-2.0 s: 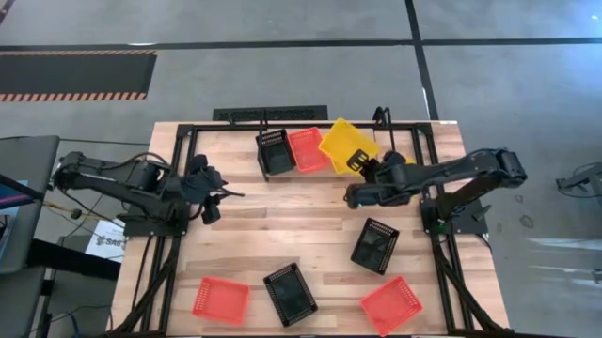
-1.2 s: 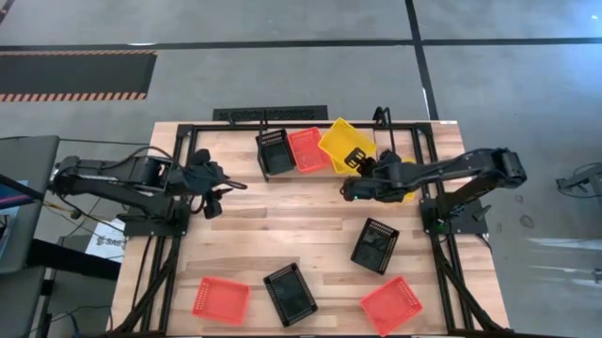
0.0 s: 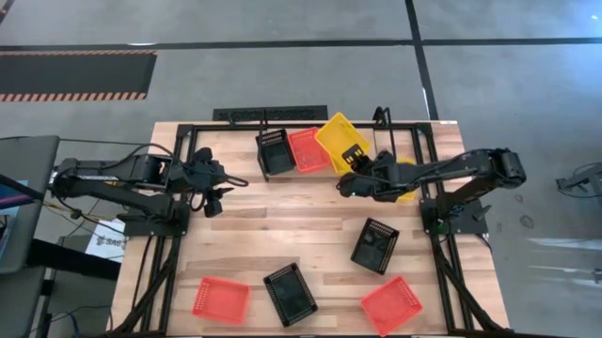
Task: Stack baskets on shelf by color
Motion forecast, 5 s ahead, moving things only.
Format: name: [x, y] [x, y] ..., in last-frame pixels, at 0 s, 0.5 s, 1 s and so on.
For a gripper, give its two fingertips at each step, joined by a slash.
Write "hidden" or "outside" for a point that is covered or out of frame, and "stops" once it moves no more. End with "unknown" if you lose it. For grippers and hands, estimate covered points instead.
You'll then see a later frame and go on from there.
robot's right gripper: [355, 154]/[355, 155] [354, 167]/[354, 167] [359, 144]/[359, 144] [364, 154]/[365, 154] [365, 149]/[365, 149] [364, 167]/[364, 168] [368, 155]/[368, 155] [360, 153]/[360, 154] [355, 158]/[355, 158] [360, 162]/[360, 162] [358, 157]/[358, 157]

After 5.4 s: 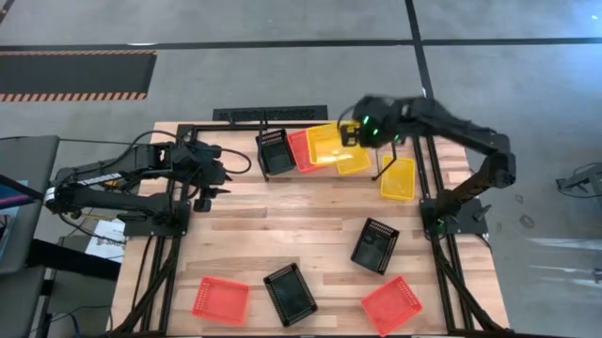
yellow plastic basket: [333, 144] [341, 135] [348, 127] [353, 127] [350, 133] [349, 135] [350, 139] [358, 154] [369, 148] [365, 154] [361, 152]
yellow plastic basket: [348, 153] [348, 153] [348, 153] [348, 153] [348, 153] [348, 153] [349, 154] [353, 161] [359, 182] [359, 195] [358, 196]
robot's left gripper: [232, 181]/[230, 191] [233, 171]/[234, 181] [230, 160]/[234, 168] [229, 158]/[233, 166] [225, 152]/[231, 159] stops
robot's right gripper: [356, 140]/[356, 140] [351, 119]/[351, 119] [351, 108]/[351, 108] [353, 107]/[353, 107] [348, 110]/[348, 110] [341, 120]/[341, 120] [345, 116]/[345, 116] [360, 139]/[360, 139] [363, 129]/[363, 129] [360, 138]/[360, 137] [352, 126]/[352, 126]

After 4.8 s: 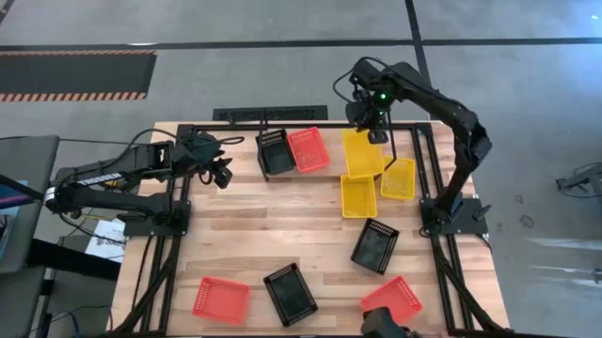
yellow plastic basket: [363, 153] [358, 150] [356, 150] [355, 155] [352, 151] stops
robot's right gripper: [357, 132]/[357, 132] [353, 130]/[353, 130] [351, 132]/[351, 132] [349, 139]/[349, 139] [347, 135]/[347, 134] [347, 133]/[347, 130] [341, 125]/[341, 122] [347, 131]/[347, 127] [366, 148]/[368, 145] [374, 185]/[377, 183] [373, 207]/[377, 206]

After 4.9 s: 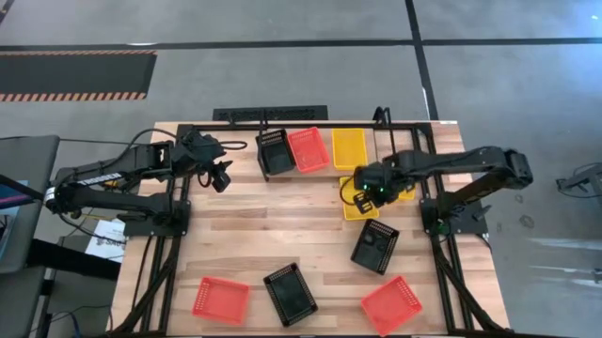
yellow plastic basket: [359, 197] [359, 197] [359, 197] [359, 197] [348, 191] [337, 185] [337, 169] [343, 146] [346, 140] stops
robot's right gripper: [373, 204]/[377, 202] [377, 209]/[381, 208] [367, 207]/[378, 204] [368, 211]/[380, 206] [368, 217]/[371, 216] [353, 207]/[353, 207] [361, 166]/[361, 166] [362, 146]/[362, 146] [358, 155]/[359, 155] [360, 154]/[360, 154] [363, 158]/[363, 158]

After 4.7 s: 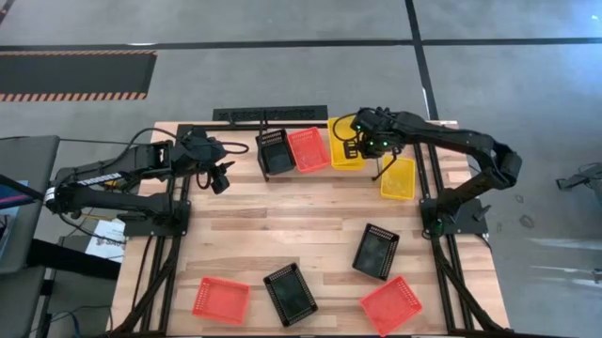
robot's right gripper: [360, 155]/[360, 155] [363, 157]/[363, 157] [360, 159]/[360, 159] [358, 161]/[358, 161] [352, 152]/[356, 151] [357, 146]/[362, 145] [343, 125]/[344, 125] [334, 123]/[334, 123] [317, 125]/[317, 125] [316, 136]/[316, 136] [317, 137]/[317, 137]

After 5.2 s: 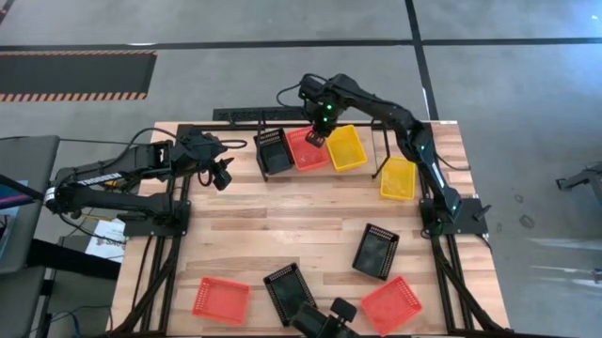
robot's right gripper: [320, 138]/[320, 138] [321, 143]/[321, 143] [324, 139]/[324, 139] [332, 136]/[332, 136] [333, 135]/[333, 135] [343, 164]/[343, 164] [346, 186]/[346, 186] [351, 173]/[351, 173] [357, 169]/[357, 169] [352, 164]/[352, 164] [336, 132]/[336, 132]

